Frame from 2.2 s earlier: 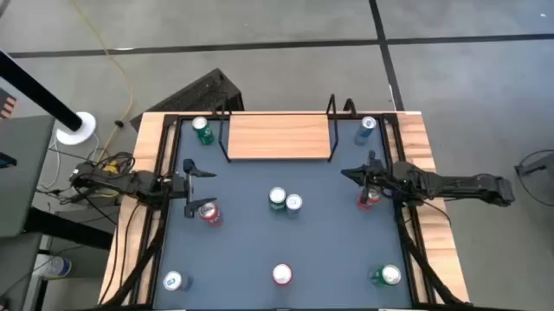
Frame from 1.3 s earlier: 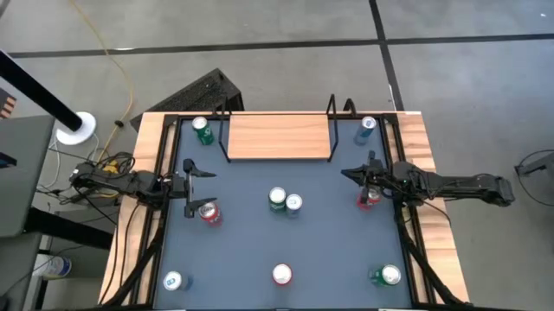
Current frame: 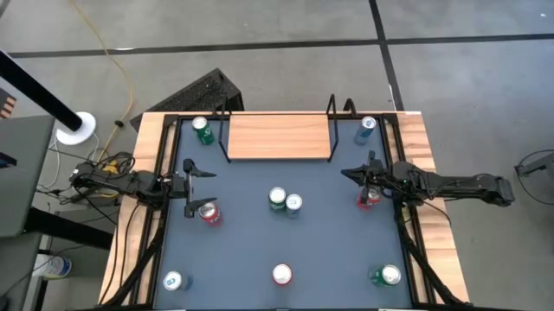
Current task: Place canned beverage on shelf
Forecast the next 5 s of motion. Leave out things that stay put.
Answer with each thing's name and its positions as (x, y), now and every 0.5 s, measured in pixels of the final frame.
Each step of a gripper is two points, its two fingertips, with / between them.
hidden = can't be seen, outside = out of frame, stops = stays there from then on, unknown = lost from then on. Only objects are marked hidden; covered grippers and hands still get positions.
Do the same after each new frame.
robot's right gripper: (341, 172)/(341, 172) (341, 172)/(341, 172) (341, 172)/(341, 172) (341, 172)/(341, 172) (341, 172)/(341, 172) (341, 172)/(341, 172) (341, 172)/(341, 172) (342, 170)/(342, 170) (343, 165)/(343, 165) (344, 163)/(344, 163) (329, 176)/(329, 176)

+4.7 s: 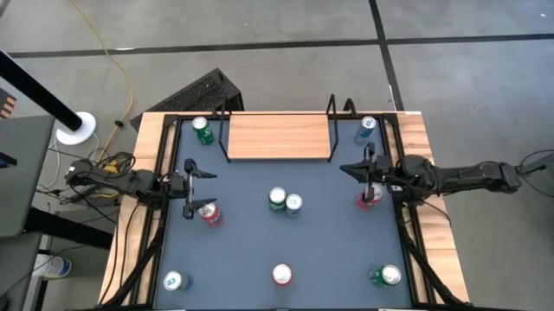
robot's left gripper: (217, 177)/(217, 199) (224, 180)/(222, 203) (238, 180)/(237, 203) (259, 175)/(258, 197) (280, 183)/(276, 204) (284, 184)/(281, 204) (281, 183)/(279, 203) (279, 189)/(275, 208) (283, 192)/(281, 211) (281, 190)/(281, 209) (281, 189)/(282, 206)
robot's right gripper: (338, 169)/(338, 169) (319, 185)/(319, 185) (299, 199)/(299, 199) (298, 203)/(298, 203) (300, 209)/(300, 209) (302, 216)/(302, 216) stops

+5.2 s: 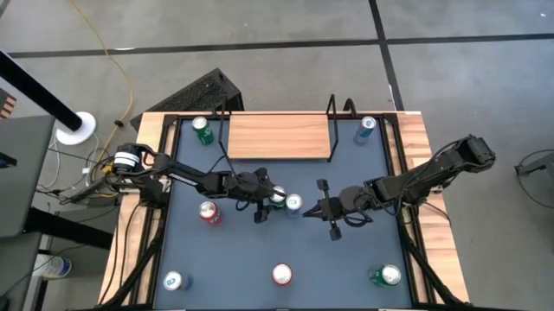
green soda can: (277, 199) (268, 206) (268, 206) (267, 205) (264, 204) (264, 204) (264, 204) (262, 182) (258, 144) (258, 118) (251, 110)
robot's left gripper: (280, 191)/(281, 206) (274, 200)/(268, 216) (273, 198)/(268, 215) (273, 197)/(268, 216) (268, 193)/(266, 213) (269, 194)/(270, 214) (268, 195)/(269, 212) (270, 185)/(271, 202) (260, 130)/(264, 146) (259, 107)/(265, 120) (250, 103)/(257, 114)

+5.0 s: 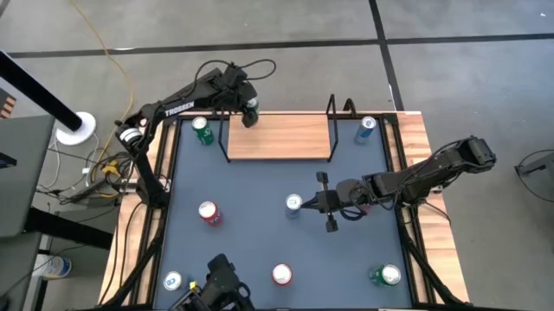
green soda can: (251, 110) (255, 113) (255, 114) (255, 116) (255, 116) (255, 116) (255, 117) (255, 117) (255, 119) (254, 123) (253, 124)
robot's left gripper: (250, 103)/(257, 114) (252, 105)/(260, 115) (253, 107)/(261, 118) (251, 105)/(260, 118) (253, 99)/(263, 114) (249, 104)/(257, 120) (250, 103)/(259, 117) (252, 104)/(262, 116) (252, 111)/(257, 124) (249, 119)/(252, 132) (247, 116)/(251, 132)

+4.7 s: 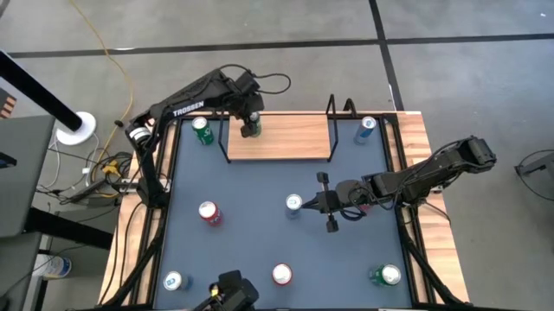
robot's left gripper: (249, 118)/(252, 133) (248, 114)/(252, 130) (249, 100)/(255, 117) (269, 98)/(275, 114) (261, 91)/(262, 92) (236, 108)/(236, 108) (215, 130)/(215, 130) stops
robot's right gripper: (302, 207)/(302, 207) (302, 207)/(302, 207) (302, 207)/(302, 207) (302, 207)/(302, 207) (300, 200)/(300, 200) (287, 143)/(287, 143) (273, 113)/(273, 113) (264, 107)/(264, 107) (264, 109)/(264, 109) (263, 110)/(263, 110) (260, 117)/(260, 117)

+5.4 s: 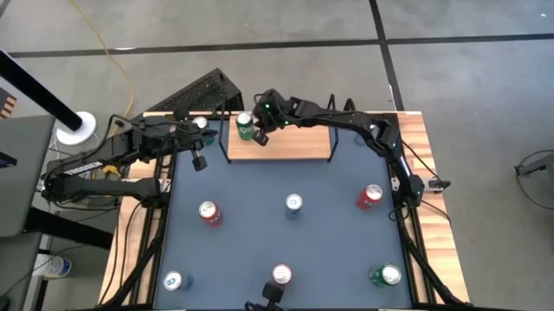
robot's left gripper: (218, 131)/(218, 131) (218, 131)/(218, 131) (218, 132)/(218, 132) (218, 132)/(218, 132) (219, 133)/(219, 133) (219, 133)/(219, 133) (218, 135)/(218, 135) (222, 148)/(222, 148) (221, 180)/(221, 180) (225, 185)/(225, 185) (226, 183)/(226, 183)
robot's right gripper: (255, 126)/(255, 126) (251, 138)/(251, 138) (245, 133)/(245, 133) (243, 128)/(243, 128) (240, 122)/(240, 122) (236, 124)/(236, 124) (265, 131)/(265, 131) (314, 177)/(314, 177) (322, 219)/(322, 219) (309, 198)/(309, 198) (299, 207)/(298, 194)

